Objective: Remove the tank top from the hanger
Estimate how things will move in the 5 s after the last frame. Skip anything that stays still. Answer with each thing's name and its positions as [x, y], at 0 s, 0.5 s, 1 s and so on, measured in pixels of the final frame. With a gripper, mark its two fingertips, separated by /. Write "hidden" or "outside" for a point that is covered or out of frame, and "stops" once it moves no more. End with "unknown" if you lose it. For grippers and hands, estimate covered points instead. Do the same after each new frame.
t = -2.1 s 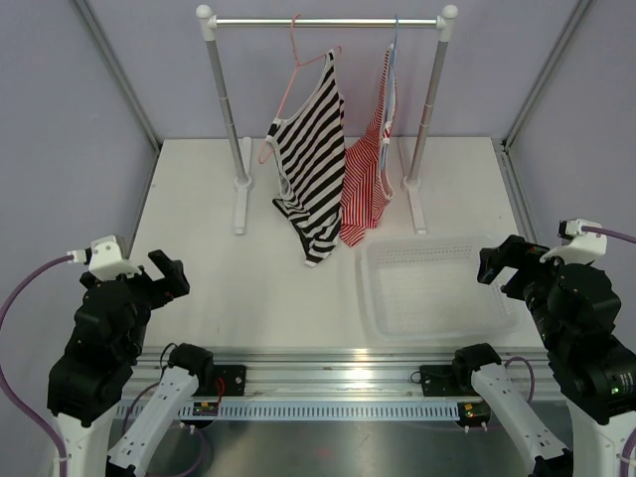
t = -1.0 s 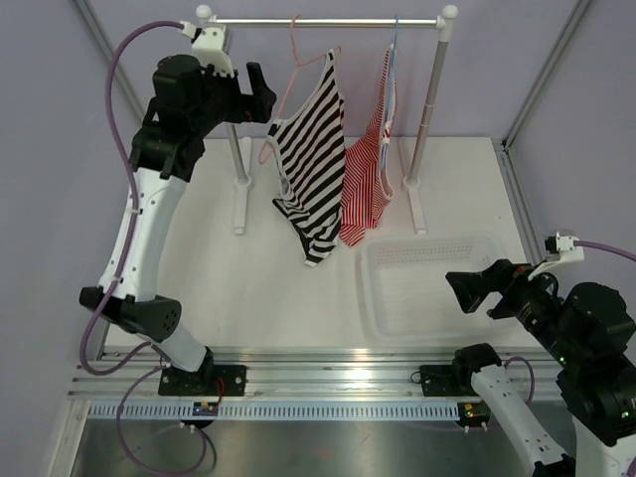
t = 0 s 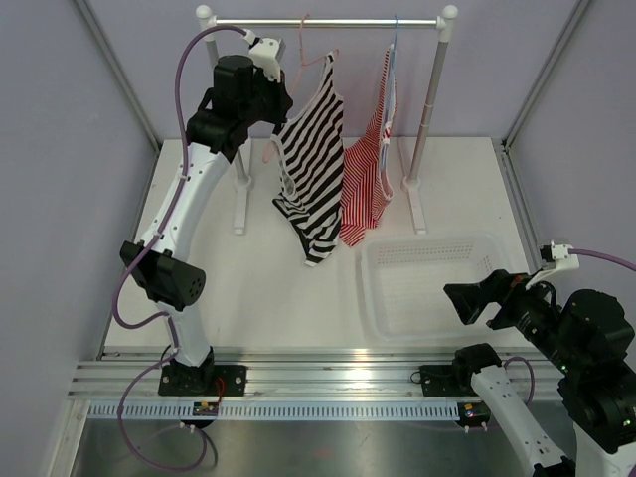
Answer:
black and white striped tank top: [312, 165] [308, 165] [295, 171] [272, 201] [244, 261] [251, 279] [255, 277] [260, 274] stops
pink wire hanger: [301, 87] [297, 84] [280, 100] [249, 134] [216, 205] [235, 233] [238, 235] [241, 236] [242, 235] [244, 220] [250, 174]
robot's left gripper: [290, 101]/[290, 101] [286, 95]/[286, 95] [267, 112]/[267, 112] [234, 140]/[234, 140] [199, 226]/[199, 226] [220, 252]/[221, 252] [223, 254]/[224, 254] [223, 257]/[223, 257] [219, 260]/[220, 260] [221, 248]/[221, 248] [230, 202]/[230, 202]
robot's right gripper: [447, 284]/[481, 281] [444, 282]/[477, 279] [443, 276]/[477, 272] [428, 239]/[460, 233] [375, 189]/[392, 184] [293, 198]/[316, 188] [301, 188]/[304, 187] [316, 178]/[316, 178] [322, 181]/[322, 181] [327, 182]/[327, 182] [302, 200]/[302, 200]

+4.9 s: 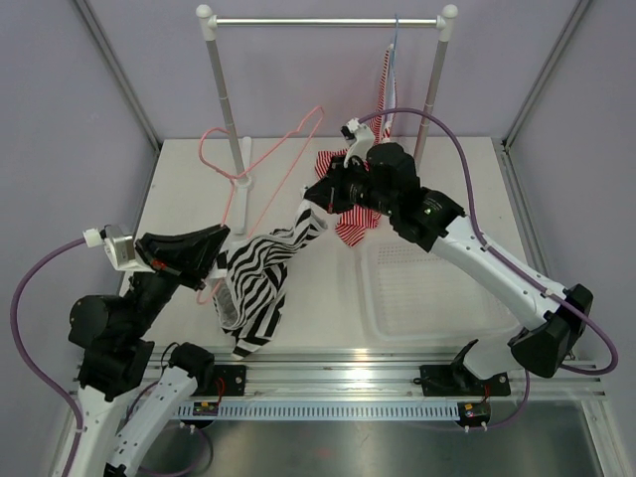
black and white striped tank top: [259, 275] [267, 266] [280, 285] [298, 300] [307, 300] stops
pink wire hanger: [250, 193] [249, 121] [208, 90] [177, 98] [162, 149] [167, 184] [211, 148] [252, 95] [263, 75] [270, 85] [273, 89]
robot's left gripper: [226, 225]/[226, 225] [243, 156]/[243, 156] [203, 141]/[203, 141] [174, 144]/[174, 145] [161, 194]/[161, 194] [157, 213]/[157, 213] [211, 157]/[211, 157] [248, 102]/[248, 102] [260, 77]/[260, 77] [251, 106]/[269, 103] [187, 145]/[226, 131]
robot's right gripper: [308, 194]/[308, 194] [316, 198]/[316, 198] [352, 249]/[352, 249] [353, 236]/[353, 236] [314, 255]/[314, 255] [299, 257]/[329, 242] [323, 241]/[355, 223] [342, 249]/[374, 231] [349, 254]/[380, 236] [341, 260]/[373, 242] [318, 271]/[348, 253]

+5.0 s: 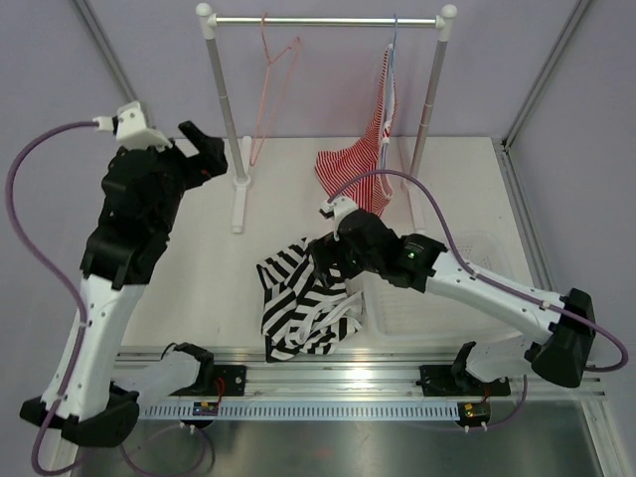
black and white striped tank top: [307, 301] [307, 301] [299, 300] [325, 254] [403, 250] [425, 296] [419, 295] [439, 266] [424, 297] stops
robot's left gripper: [180, 154]/[220, 140] [171, 251]/[210, 242] [169, 253]/[208, 244] [161, 254]/[200, 244] [158, 254]/[197, 243] [157, 254]/[196, 242] [158, 253]/[197, 242] [157, 253]/[197, 242] [157, 253]/[196, 242] [147, 257]/[186, 242] [126, 249]/[171, 235]
robot's right gripper: [316, 273]/[346, 254] [308, 298]/[335, 280] [303, 295]/[303, 295] [311, 247]/[311, 247] [426, 237]/[426, 237] [423, 280]/[424, 280] [415, 283]/[416, 284] [446, 241]/[447, 241] [418, 283]/[437, 286] [421, 221]/[463, 229] [469, 216]/[518, 222]

